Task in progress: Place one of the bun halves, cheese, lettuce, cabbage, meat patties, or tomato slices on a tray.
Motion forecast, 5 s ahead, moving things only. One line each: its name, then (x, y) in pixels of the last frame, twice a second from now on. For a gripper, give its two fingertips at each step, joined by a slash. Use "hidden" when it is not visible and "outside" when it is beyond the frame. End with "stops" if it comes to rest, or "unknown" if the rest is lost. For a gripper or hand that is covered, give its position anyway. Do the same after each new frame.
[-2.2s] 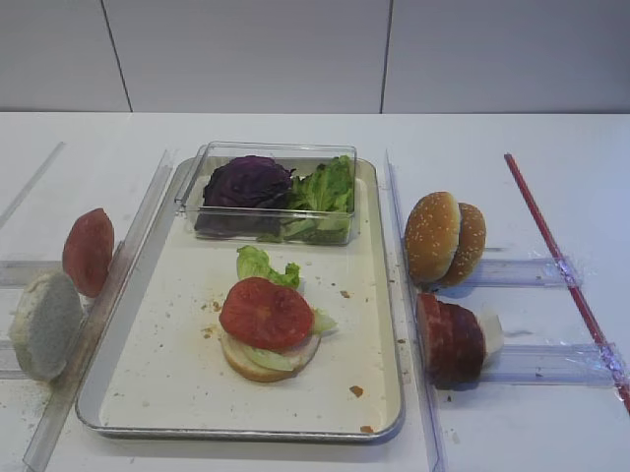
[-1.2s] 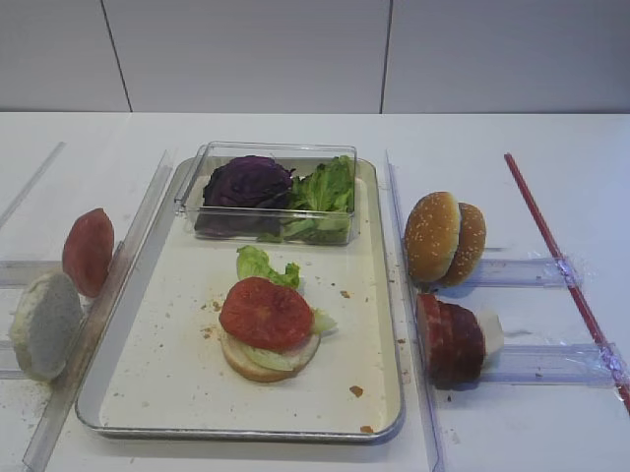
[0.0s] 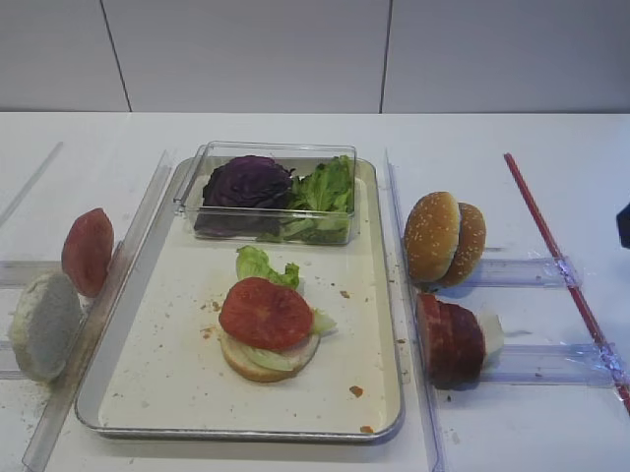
robot's right gripper: (627, 236)/outside (498, 270)/(566, 277) (392, 307)/(452, 305) (381, 317)/(438, 314) (376, 319)/(431, 316) (371, 320)/(425, 317) (377, 338)/(429, 333) (386, 335)/(433, 330) (395, 342)/(433, 338) (414, 344)/(432, 342) (422, 344)/(436, 342)

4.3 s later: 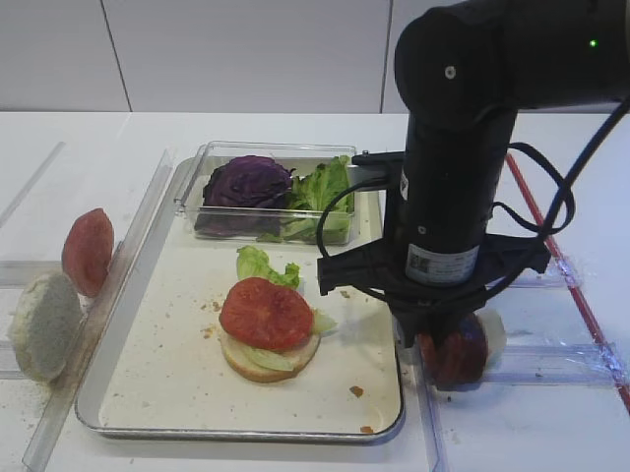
round pink meat slice: (425, 336) (431, 331) (438, 326) (414, 296) (332, 275) (260, 285) (235, 280) (249, 290) (251, 295) (252, 297) (254, 300)
robot's right gripper: (404, 343)/(431, 340) (418, 345)/(432, 343) (428, 335)/(443, 334) (429, 300)/(444, 300) (322, 268)/(336, 269) (238, 295)/(250, 299) (244, 275)/(253, 282) (242, 284)/(250, 291) (248, 295)/(255, 302) (249, 291)/(261, 302) (248, 293)/(264, 307)

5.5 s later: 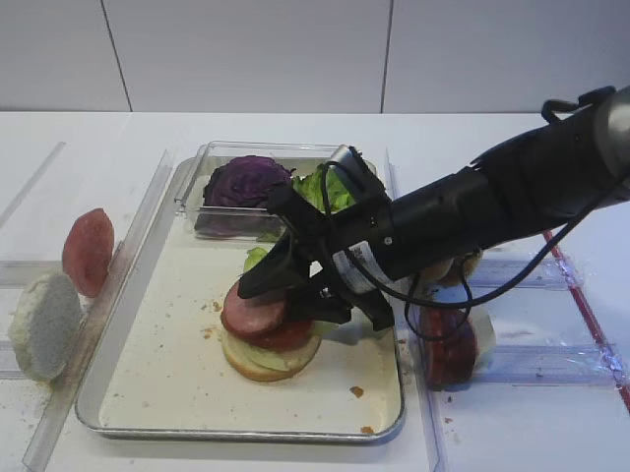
robot's right gripper: (244, 290)/(266, 311) (250, 289)/(274, 310) (257, 286)/(282, 306) (271, 274)/(298, 292) (289, 254)/(322, 268) (355, 197)/(392, 204) (415, 170)/(452, 173) (628, 102)/outside outside outside outside

